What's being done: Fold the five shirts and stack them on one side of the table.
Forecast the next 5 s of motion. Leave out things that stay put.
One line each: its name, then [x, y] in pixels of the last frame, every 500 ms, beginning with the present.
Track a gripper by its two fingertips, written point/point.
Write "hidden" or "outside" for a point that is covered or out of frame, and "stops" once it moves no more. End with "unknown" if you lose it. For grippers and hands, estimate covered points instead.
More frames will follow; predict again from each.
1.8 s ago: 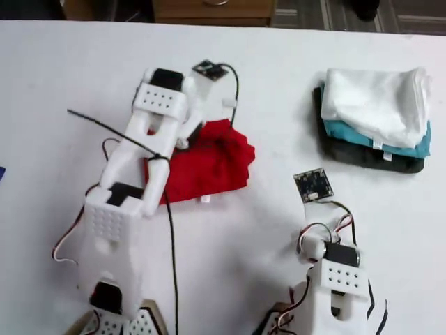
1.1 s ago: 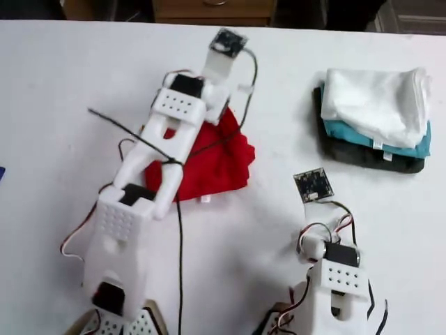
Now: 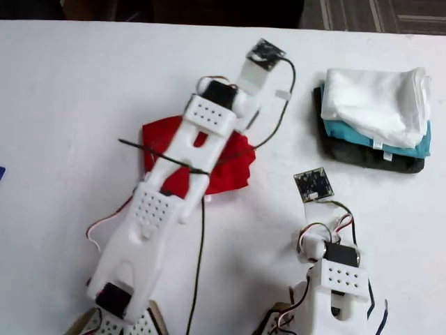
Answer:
red shirt: [198, 156] [199, 157] [199, 158] [200, 159] [200, 158] [199, 158] [199, 158] [199, 158] [199, 159] [199, 159] [218, 144]
left gripper: [234, 133]/[240, 135] [236, 144]/[242, 146] [238, 154]/[244, 156] [240, 163]/[246, 165] [222, 141]/[228, 143] [195, 122]/[201, 124] [114, 155]/[122, 155] [54, 189]/[62, 187] [36, 195]/[43, 193] [33, 194]/[40, 192] [24, 198]/[31, 195]
right gripper: [298, 246]/[303, 258] [298, 246]/[303, 258] [298, 246]/[303, 258] [298, 246]/[303, 258] [299, 245]/[305, 255] [301, 236]/[307, 246] [277, 185]/[282, 194] [236, 149]/[241, 158] [216, 140]/[221, 149] [211, 144]/[215, 152] [227, 134]/[231, 141]

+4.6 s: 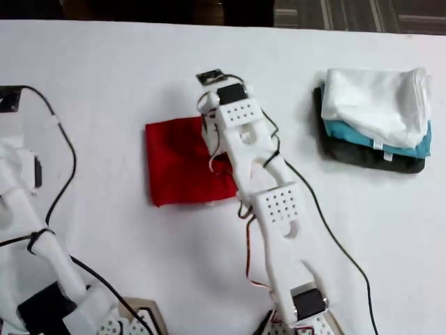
red shirt: [199, 159] [234, 131] [295, 100] [339, 87] [368, 87] [374, 105] [378, 104] stops
right gripper: [210, 145]/[213, 153] [239, 124]/[244, 131] [295, 102]/[300, 109] [345, 93]/[349, 100] [381, 93]/[384, 100] [393, 111]/[395, 118] [400, 107]/[403, 114] [397, 106]/[401, 113] [387, 120]/[392, 126] [401, 108]/[406, 114] [397, 92]/[403, 102]

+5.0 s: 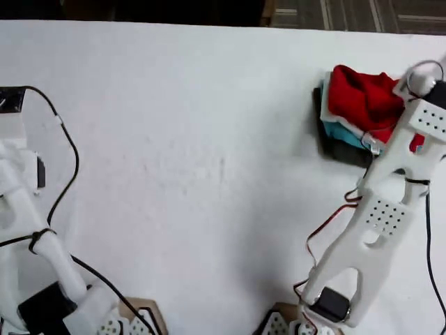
right gripper: [397, 92]/[403, 102] [370, 102]/[375, 111] [372, 112]/[376, 120] [387, 100]/[388, 114] [405, 76]/[403, 99] [399, 77]/[396, 101] [404, 88]/[401, 107] [416, 78]/[412, 98] [412, 82]/[408, 102] [408, 91]/[407, 107] [394, 84]/[397, 97]

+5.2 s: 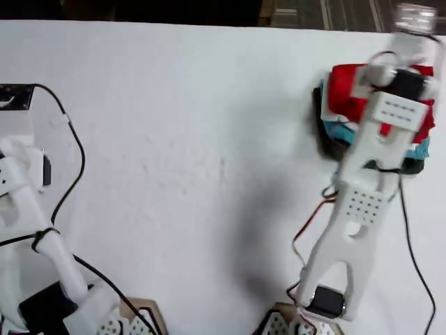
dark blue shirt: hidden hidden hidden hidden [1, 173] [1, 173] [9, 174] [46, 177] [83, 180] [108, 191] [101, 190]
left gripper: [40, 192]/[47, 191] [39, 189]/[46, 188] outside outside outside outside outside outside outside [77, 153]/[85, 153] [38, 174]/[50, 172]
right gripper: [355, 90]/[360, 98] [339, 103]/[342, 112] [331, 114]/[336, 123] [331, 123]/[336, 133] [330, 132]/[337, 143] [328, 164]/[335, 176] [326, 189]/[334, 202] [324, 189]/[332, 201] [322, 188]/[329, 200] [321, 188]/[328, 199] [250, 187]/[258, 197]

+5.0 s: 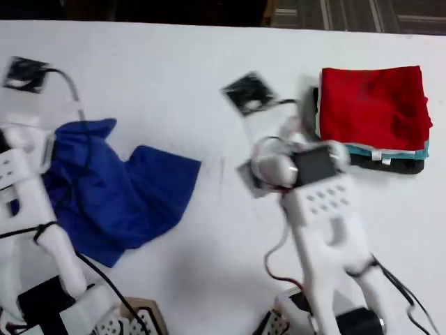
dark blue shirt: [101, 190] [101, 190] [101, 189] [114, 184] [152, 172] [178, 164] [178, 164] [178, 164] [191, 160] [202, 156] [208, 154]
left gripper: [38, 174]/[50, 172] outside outside outside outside [0, 205]/[8, 201] outside outside outside outside outside
right gripper: [250, 187]/[258, 197] [153, 223]/[164, 230] [144, 227]/[154, 235] [193, 181]/[200, 188] [254, 118]/[260, 126] [234, 123]/[244, 134] [159, 200]/[170, 210] [134, 231]/[144, 238] [189, 189]/[196, 195] [233, 155]/[239, 161] [249, 144]/[255, 151]

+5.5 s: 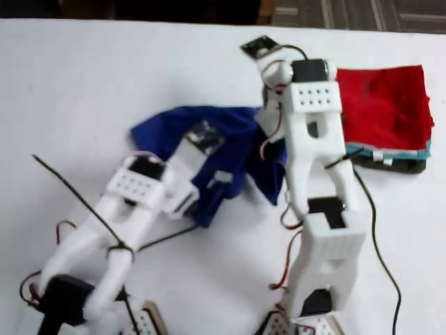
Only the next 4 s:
dark blue shirt: [214, 152] [214, 152] [217, 149] [220, 145] [209, 148] [209, 157] [204, 158] [200, 159] [200, 160]
left gripper: [175, 215]/[188, 216] [187, 213]/[199, 216] [175, 202]/[182, 203] [141, 177]/[147, 175] [116, 165]/[122, 162] [124, 206]/[131, 205] [128, 214]/[137, 212] [133, 225]/[144, 222] [141, 240]/[155, 236]
right gripper: [266, 133]/[272, 140] [266, 133]/[272, 140] [266, 128]/[272, 136] [261, 122]/[268, 129] [239, 136]/[246, 144] [237, 144]/[244, 152] [236, 147]/[243, 155] stops

